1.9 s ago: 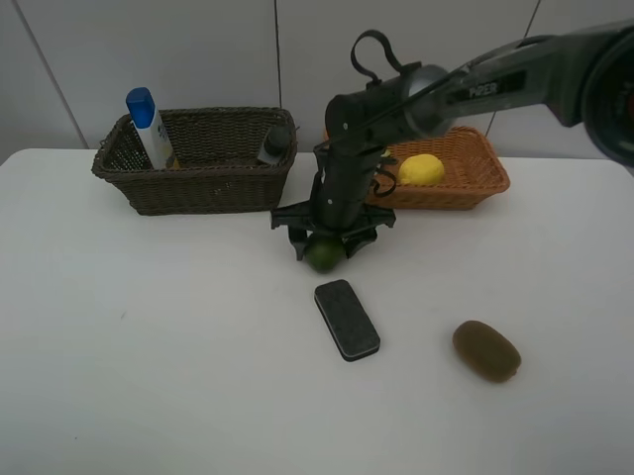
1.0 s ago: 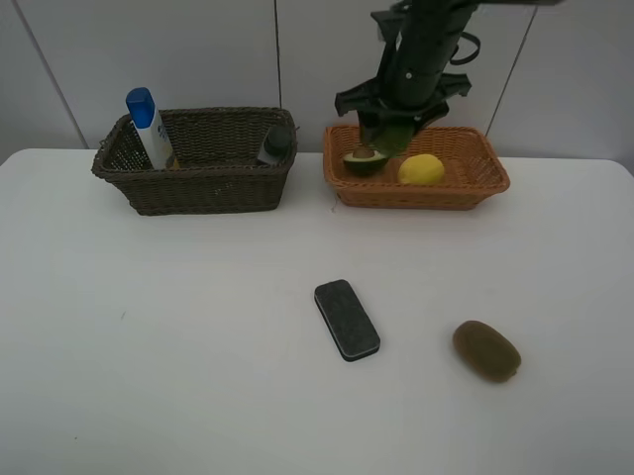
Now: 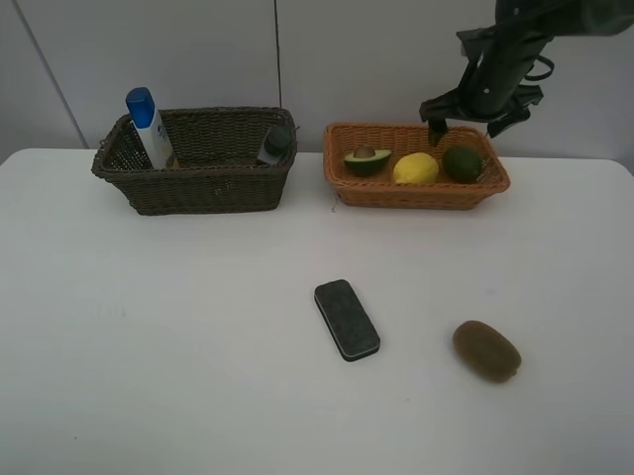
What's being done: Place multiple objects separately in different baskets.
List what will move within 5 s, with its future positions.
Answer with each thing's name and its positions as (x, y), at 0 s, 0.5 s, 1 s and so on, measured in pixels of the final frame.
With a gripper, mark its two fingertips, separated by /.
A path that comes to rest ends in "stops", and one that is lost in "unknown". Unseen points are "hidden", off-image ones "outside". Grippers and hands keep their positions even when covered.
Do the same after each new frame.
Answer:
brown kiwi: (486, 350) (486, 350) (486, 350) (486, 350) (486, 350) (495, 352) (504, 334) (486, 211) (428, 121) (420, 142) (430, 149)
robot gripper: (434, 144)/(491, 136) (474, 147)/(544, 136) (512, 225)/(598, 216) (507, 307)/(591, 298) (474, 351)/(543, 338) (470, 357)/(532, 343) (472, 342)/(523, 326) (455, 220)/(507, 206) (405, 125)/(448, 117) (402, 138)/(453, 126) (411, 133)/(478, 130)

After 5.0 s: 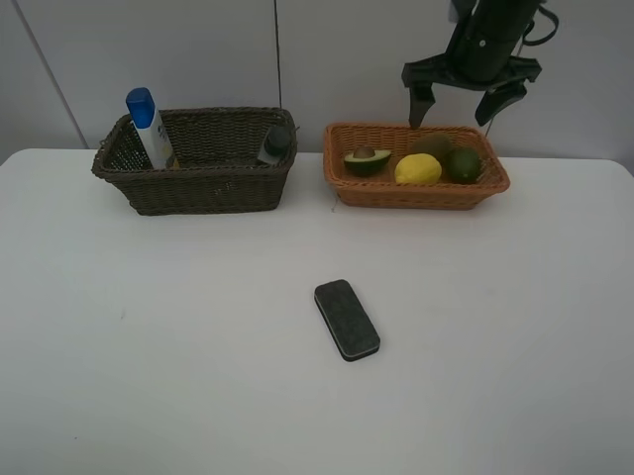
black board eraser: (347, 320) (347, 320) (347, 320) (347, 320) (349, 308) (353, 280) (283, 118) (219, 78) (229, 142) (232, 166) (232, 166)
robot gripper: (414, 128)/(480, 125) (371, 201)/(444, 193) (328, 283)/(396, 264) (315, 320)/(377, 294) (320, 309)/(375, 285) (326, 276)/(369, 259) (257, 102)/(304, 93) (201, 71)/(236, 65) (200, 83)/(209, 59) (267, 41)/(353, 29) (500, 65)/(577, 67)

